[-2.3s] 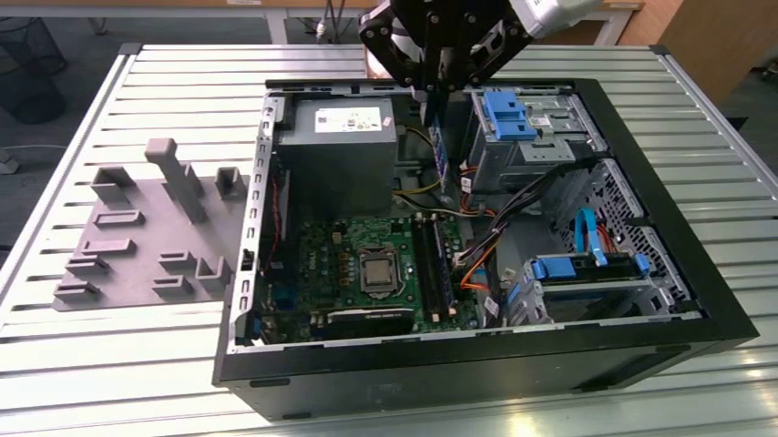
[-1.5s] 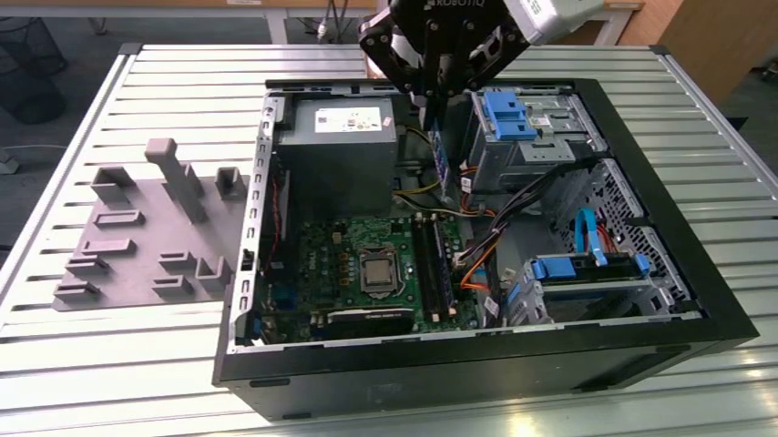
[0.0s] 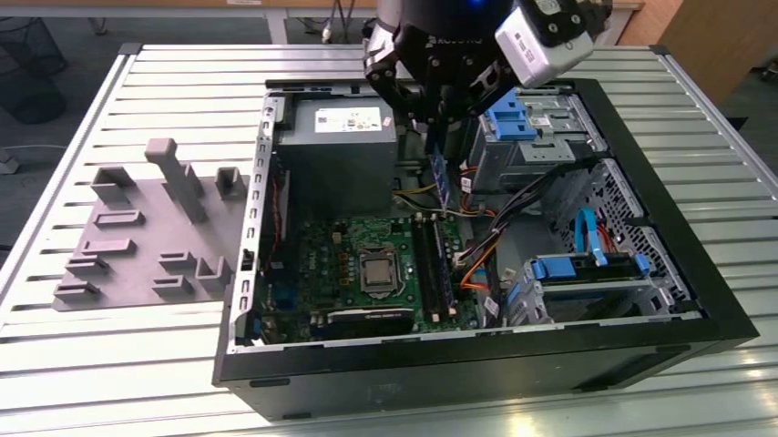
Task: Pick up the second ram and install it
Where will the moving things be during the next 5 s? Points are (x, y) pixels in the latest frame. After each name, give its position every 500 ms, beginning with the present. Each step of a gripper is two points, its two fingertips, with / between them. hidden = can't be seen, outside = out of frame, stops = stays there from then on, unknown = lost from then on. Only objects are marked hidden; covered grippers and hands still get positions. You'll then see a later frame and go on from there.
blue RAM stick: (439, 169) (440, 178) (440, 186) (439, 192) (438, 198) (437, 203) (436, 208) (435, 212) (435, 217) (435, 222) (435, 226)
gripper: (434, 166)/(429, 166) (434, 172)/(429, 172) (432, 178)/(428, 178) (432, 184)/(428, 184) (431, 189)/(427, 189) (430, 194)/(426, 194) (430, 194)/(426, 194) (429, 199)/(425, 200) (428, 205)/(425, 205) (428, 210)/(425, 210) (430, 214)/(426, 214)

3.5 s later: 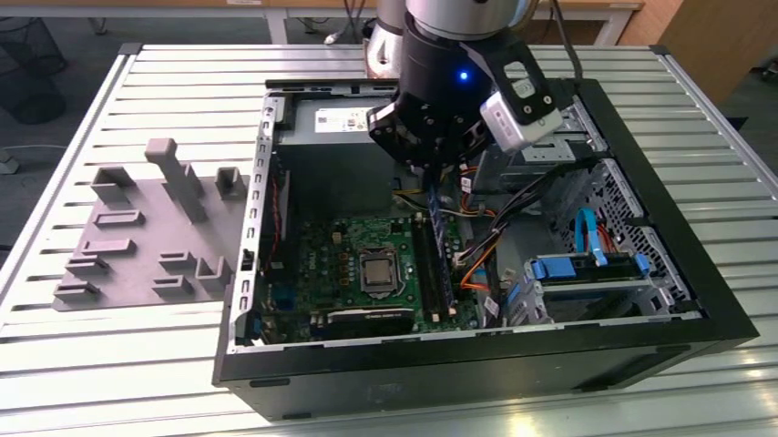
blue RAM stick: (435, 212) (435, 217) (435, 222) (435, 226) (435, 230) (434, 234) (434, 238) stops
gripper: (429, 199)/(425, 200) (428, 205)/(425, 205) (428, 210)/(425, 210) (430, 214)/(426, 214) (430, 216)/(426, 216) (429, 221)/(425, 221) (428, 225)/(425, 225) stops

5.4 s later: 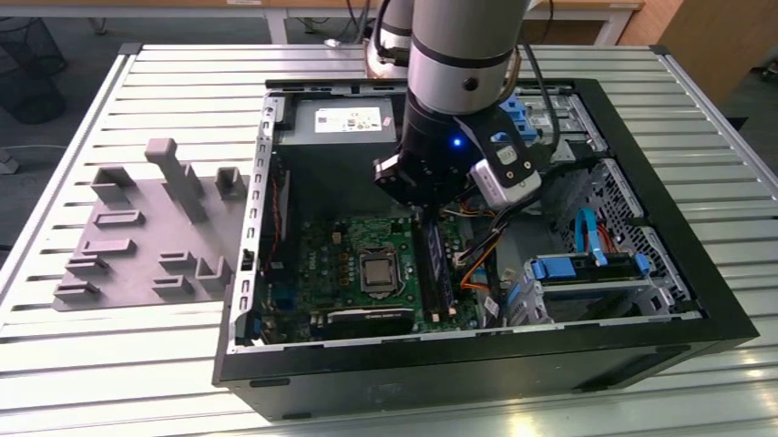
blue RAM stick: (433, 245) (432, 248) (431, 251) (431, 253) (431, 255) (430, 257) (430, 259) stops
gripper: (429, 231)/(425, 232) (428, 236)/(425, 236) (428, 241)/(424, 242) (429, 244)/(425, 244) (429, 245)/(426, 245) (428, 249)/(425, 249) (428, 252)/(425, 252) (428, 255)/(424, 255) stops

